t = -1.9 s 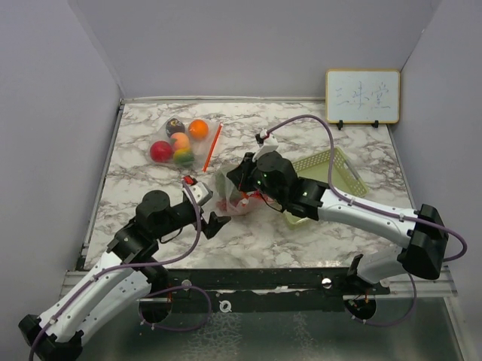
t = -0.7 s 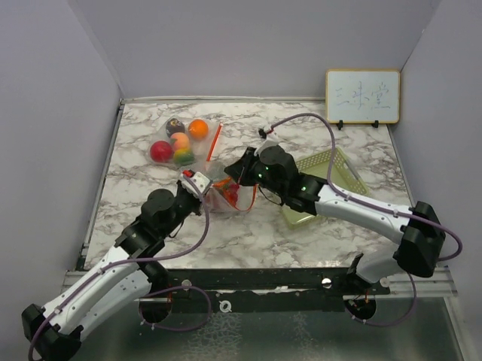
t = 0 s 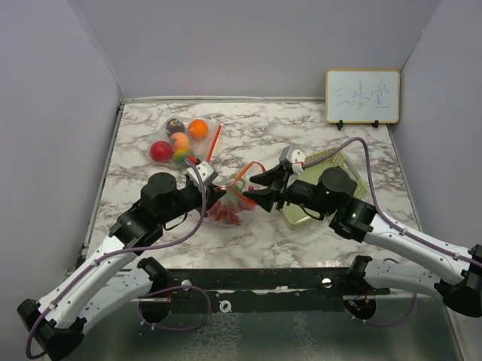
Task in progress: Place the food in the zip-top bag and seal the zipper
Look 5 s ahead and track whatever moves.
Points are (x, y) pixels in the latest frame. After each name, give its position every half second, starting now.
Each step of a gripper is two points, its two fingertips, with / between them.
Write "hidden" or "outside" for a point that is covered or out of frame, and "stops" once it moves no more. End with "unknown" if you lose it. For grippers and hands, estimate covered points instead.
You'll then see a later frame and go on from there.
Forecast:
clear zip-top bag with orange zipper: (236, 198) (232, 207) (233, 208) (231, 207) (228, 205) (226, 208) (224, 210) (224, 210) (224, 210) (222, 211) (208, 207)
green melon: (233, 197) (230, 208) (229, 208) (228, 208) (228, 209) (224, 212) (223, 213) (223, 213) (222, 213) (219, 213) (201, 202)
bunch of red grapes: (230, 211) (228, 221) (228, 220) (227, 221) (225, 223) (223, 226) (221, 227) (221, 227) (221, 227) (219, 227) (201, 217)
robot's left gripper: (226, 190)/(226, 191) (225, 198)/(226, 198) (225, 199)/(225, 199) (225, 199)/(225, 199) (224, 201)/(224, 201) (222, 201)/(222, 202) (221, 202)/(221, 203) (221, 202)/(221, 203) (221, 203)/(221, 203) (217, 201)/(217, 202) (182, 184)/(182, 185)
robot's right gripper: (244, 191)/(250, 178) (225, 199)/(226, 190) (219, 205)/(219, 197) (219, 200)/(219, 192) (218, 197)/(219, 190) (221, 195)/(222, 177) (219, 209)/(217, 192) (220, 203)/(218, 194) (218, 202)/(217, 194) (220, 196)/(220, 193) (238, 191)/(239, 188)

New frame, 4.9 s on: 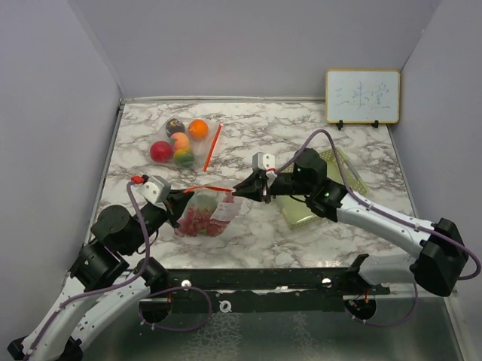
clear zip-top bag with orange zipper: (209, 211) (200, 193) (219, 186) (239, 184) (249, 185) stops
green melon: (203, 207) (194, 184) (214, 187) (232, 188) (239, 187) stops
bunch of red grapes: (203, 221) (194, 202) (220, 198) (246, 194) (258, 192) stops
robot's left gripper: (192, 189)/(193, 189) (165, 177)/(165, 177) (195, 171)/(196, 171) (190, 160)/(217, 165) (185, 165)/(212, 171) (184, 166)/(212, 173) (183, 165)/(211, 172) stops
robot's right gripper: (233, 191)/(234, 188) (248, 189)/(250, 182) (247, 175)/(268, 160) (262, 175)/(287, 167) (267, 178)/(293, 171) (269, 180)/(295, 174) stops

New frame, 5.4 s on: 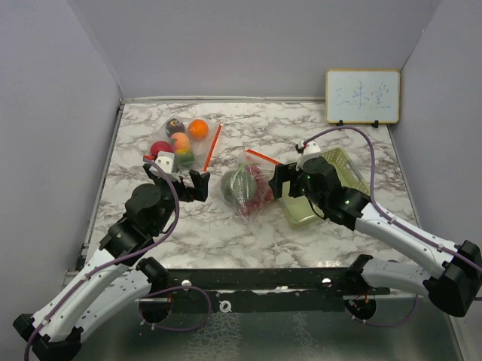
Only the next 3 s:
robot's left gripper: (179, 167)/(209, 173) (178, 166)/(208, 172) (181, 168)/(210, 174) (190, 168)/(219, 175) (184, 172)/(213, 170) (181, 172)/(210, 167) (179, 171)/(208, 166)

